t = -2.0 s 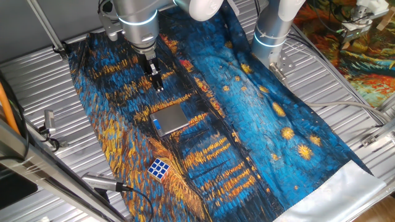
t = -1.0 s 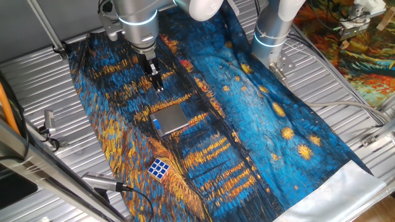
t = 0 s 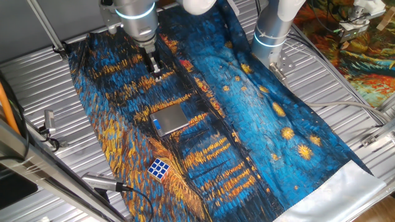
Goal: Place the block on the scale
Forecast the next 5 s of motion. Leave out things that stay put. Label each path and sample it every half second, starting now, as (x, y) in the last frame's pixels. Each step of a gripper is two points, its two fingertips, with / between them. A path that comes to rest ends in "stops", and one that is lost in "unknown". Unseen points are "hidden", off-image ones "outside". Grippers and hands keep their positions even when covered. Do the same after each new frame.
gripper: (158, 83)/(153, 73) (154, 70)/(154, 70) (155, 61)/(155, 61) (153, 69)/(153, 69) (150, 86)/(150, 86) (148, 88)/(148, 88) (149, 87)/(149, 87) (149, 87)/(149, 87) (149, 86)/(149, 86) (149, 87)/(149, 87) (148, 102)/(148, 102)

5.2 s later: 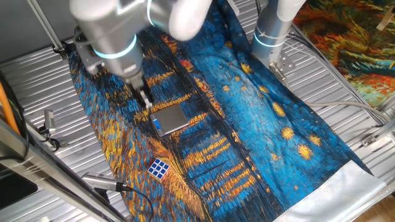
gripper: (149, 108)/(149, 108) (154, 129)/(154, 129) (153, 130)/(153, 130) (153, 130)/(153, 130) (154, 135)/(154, 135) (158, 152)/(158, 152) (161, 160)/(161, 160) (164, 162)/(164, 162) (163, 163)/(163, 163) (157, 167)/(157, 167) (158, 166)/(158, 166)

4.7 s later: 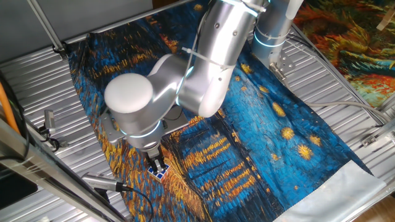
Rubik's cube: (159, 170) (159, 170) (159, 170) (159, 170) (159, 170) (159, 170) (160, 172) (160, 169) (161, 155) (163, 139) (164, 129)
gripper: (158, 166)/(158, 166) (158, 167)/(158, 167) (160, 170)/(156, 163) (164, 177)/(153, 157) (167, 178)/(151, 157) (169, 180)/(154, 162) (170, 181)/(157, 165) (166, 174)/(159, 162) (168, 165)/(160, 153) (170, 144)/(162, 133) (171, 128)/(162, 118)

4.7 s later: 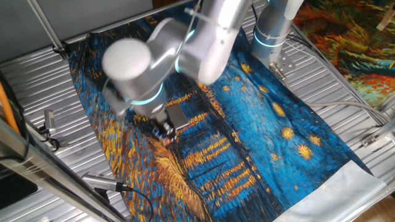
Rubik's cube: (164, 133) (164, 127) (164, 123) (164, 123) (164, 122) (164, 122) (164, 120) (165, 116) stops
gripper: (170, 138)/(162, 128) (169, 124)/(161, 114) (169, 125)/(161, 116) (169, 125)/(161, 116) (169, 125)/(162, 116) (168, 126)/(162, 116) (168, 126)/(162, 115) (169, 115)/(162, 105) (169, 115)/(163, 105) (170, 116)/(164, 106) (170, 118)/(164, 108)

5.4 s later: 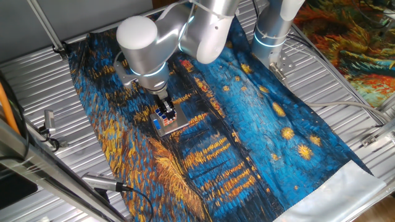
gripper: (170, 119)/(164, 109) (172, 121)/(166, 112) (173, 122)/(166, 112) (177, 123)/(165, 106) (178, 117)/(165, 100) (177, 113)/(167, 101) (174, 110)/(171, 106) stops

